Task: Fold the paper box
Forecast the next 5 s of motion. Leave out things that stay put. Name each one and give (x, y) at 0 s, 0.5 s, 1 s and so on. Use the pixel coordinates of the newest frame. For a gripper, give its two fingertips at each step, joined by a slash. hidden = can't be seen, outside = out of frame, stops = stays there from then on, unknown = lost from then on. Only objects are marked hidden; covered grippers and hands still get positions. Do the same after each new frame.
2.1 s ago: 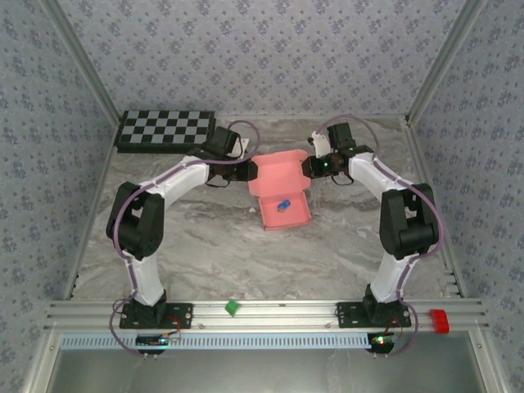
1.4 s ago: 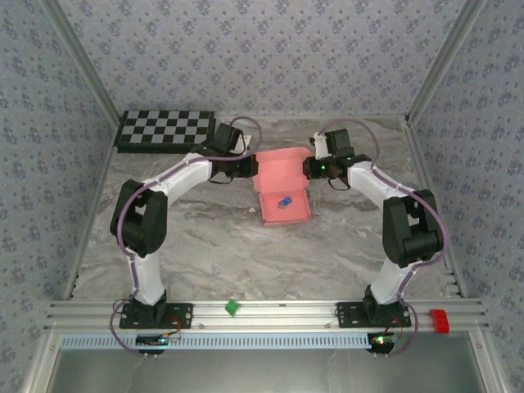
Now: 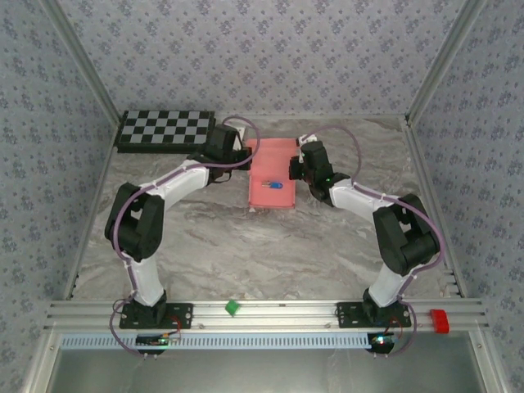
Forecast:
pink paper box: (273, 174) (273, 171) (272, 171) (272, 173) (271, 177) (271, 180) (271, 184) (271, 189) (272, 190) stops
robot's left gripper: (249, 156)/(249, 156) (248, 154)/(248, 154) (247, 156)/(247, 156) (248, 157)/(250, 157) (249, 162)/(250, 162) (249, 164)/(249, 164) (249, 170)/(249, 170) (250, 176)/(253, 176) (250, 178)/(254, 179) (252, 179)/(254, 179) (251, 183)/(253, 184)
robot's right gripper: (296, 159)/(297, 159) (295, 158)/(296, 157) (291, 159)/(293, 159) (289, 161)/(293, 160) (289, 165)/(294, 165) (290, 170)/(294, 170) (291, 176)/(295, 175) (293, 182)/(297, 181) (293, 183)/(298, 182) (293, 183)/(298, 182) (295, 188)/(299, 187)

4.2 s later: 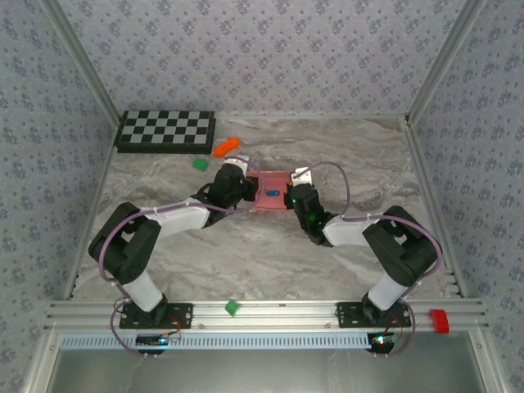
robot's left gripper: (251, 179)/(255, 179) (252, 179)/(254, 179) (250, 187)/(253, 188) (250, 191)/(252, 192) (248, 190)/(254, 190) (242, 194)/(251, 195) (217, 194)/(232, 195) (212, 155)/(230, 153) (239, 161)/(256, 160) (242, 176)/(257, 175) (247, 188)/(260, 186)
robot's right gripper: (293, 183)/(298, 182) (294, 183)/(298, 182) (296, 190)/(300, 189) (297, 194)/(302, 193) (296, 196)/(306, 195) (296, 200)/(309, 199) (317, 207)/(330, 207) (320, 174)/(334, 176) (300, 174)/(313, 176) (296, 185)/(308, 187) (295, 194)/(306, 196)

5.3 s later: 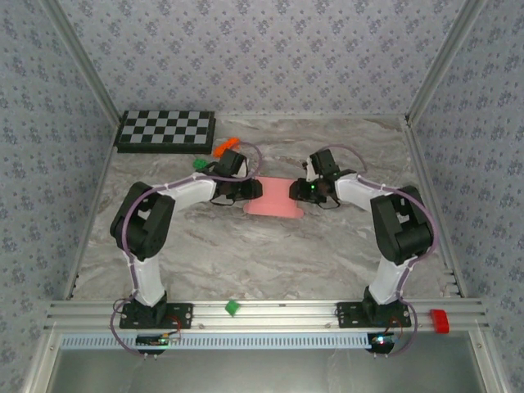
pink paper box: (274, 197) (274, 194) (275, 195) (275, 195) (275, 195) (279, 199) (282, 202) stops
robot's left gripper: (249, 194)/(259, 192) (249, 202)/(258, 200) (245, 203)/(262, 201) (235, 171)/(257, 174) (248, 179)/(266, 185) (253, 188)/(266, 191) (259, 202)/(272, 202) (254, 196)/(268, 196) (253, 190)/(264, 189) (258, 194)/(266, 193) (262, 195)/(268, 194)
robot's right gripper: (292, 195)/(301, 197) (286, 185)/(293, 185) (288, 179)/(301, 178) (306, 189)/(320, 189) (304, 208)/(317, 209) (297, 210)/(309, 212) (296, 208)/(306, 211) (298, 206)/(308, 210) (298, 206)/(308, 211) (296, 205)/(304, 210) (290, 203)/(297, 207)

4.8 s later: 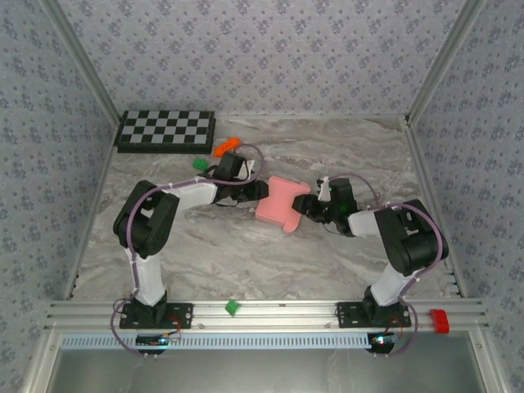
pink paper box: (282, 203) (281, 202) (278, 197) (278, 193) (274, 191) stops
robot's left gripper: (262, 194)/(268, 193) (262, 195)/(268, 194) (263, 193)/(269, 191) (264, 193)/(270, 191) (256, 196)/(264, 193) (252, 192)/(260, 189) (250, 184)/(260, 182) (261, 175)/(270, 174) (255, 176)/(265, 175) (245, 155)/(266, 160) (265, 167)/(282, 181)
robot's right gripper: (292, 204)/(299, 208) (287, 201)/(293, 205) (283, 195)/(290, 198) (277, 184)/(284, 186) (270, 178)/(277, 180) (273, 172)/(280, 173) (289, 186)/(295, 187) (277, 203)/(282, 205) (274, 203)/(280, 204) (309, 193)/(317, 195) (329, 195)/(338, 197)

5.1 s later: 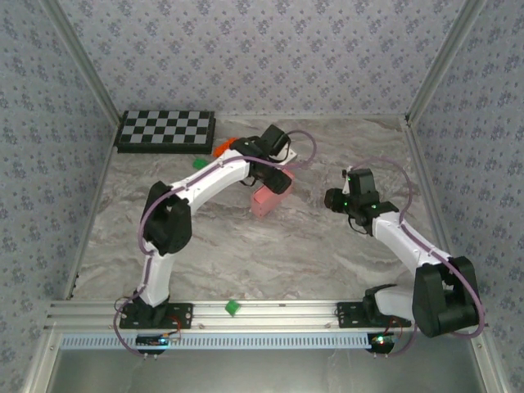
robot's left gripper: (265, 171)/(281, 184) (265, 180)/(276, 191) (267, 182)/(275, 192) (269, 185)/(273, 198) (264, 188)/(265, 200) (263, 188)/(262, 200) (264, 187)/(262, 200) (266, 177)/(266, 196) (260, 163)/(265, 187) (212, 146)/(232, 156) (216, 179)/(233, 182)
robot's right gripper: (329, 197)/(338, 198) (329, 197)/(338, 199) (328, 198)/(337, 200) (329, 198)/(337, 200) (329, 199)/(337, 201) (329, 200)/(338, 202) (330, 200)/(339, 202) (329, 200)/(339, 202) (324, 192)/(334, 193) (309, 181)/(322, 179) (293, 187)/(304, 184)

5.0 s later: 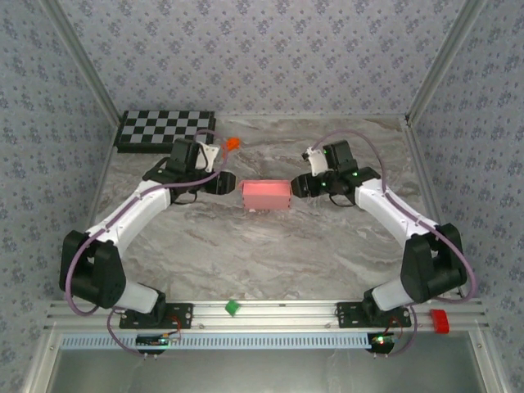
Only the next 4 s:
robot's left gripper: (216, 179)/(233, 182) (229, 185)/(240, 186) (236, 187)/(244, 188) (238, 186)/(245, 187) (240, 187)/(246, 187) stops
robot's right gripper: (293, 187)/(305, 184) (293, 189)/(302, 187) (292, 191)/(301, 189) (291, 190)/(298, 189) (289, 190)/(296, 188) stops

